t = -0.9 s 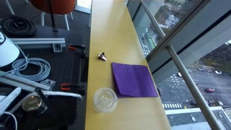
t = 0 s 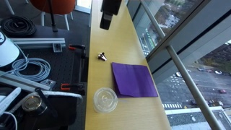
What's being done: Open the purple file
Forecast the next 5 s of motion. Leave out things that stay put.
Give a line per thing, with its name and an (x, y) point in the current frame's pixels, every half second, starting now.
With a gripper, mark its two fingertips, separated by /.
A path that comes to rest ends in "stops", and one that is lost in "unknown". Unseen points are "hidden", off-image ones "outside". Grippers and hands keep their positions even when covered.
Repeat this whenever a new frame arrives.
purple file folder: (134, 80) (134, 80) (134, 80) (134, 80) (134, 80) (134, 80) (134, 80) (135, 81) (136, 82) (138, 84) (150, 94)
gripper: (104, 29)/(104, 14) (120, 69)/(119, 52) (126, 79)/(126, 64) (126, 90)/(127, 74) (123, 95)/(125, 80) (121, 100)/(124, 85) (119, 99)/(121, 85) (118, 93)/(120, 82) (118, 89)/(119, 85) (129, 88)/(129, 88) (152, 78)/(152, 77)

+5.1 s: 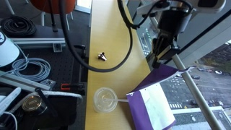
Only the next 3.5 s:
purple file folder: (153, 97) (140, 87) (136, 85) (134, 83) (133, 78) (133, 78) (131, 81) (131, 81)
gripper: (156, 69)/(155, 68) (125, 52)/(125, 52) (114, 52)/(114, 52) (113, 46)/(113, 46) (115, 41)/(114, 41) (119, 40)/(115, 37) (133, 38)/(125, 28) (139, 57)/(130, 42)

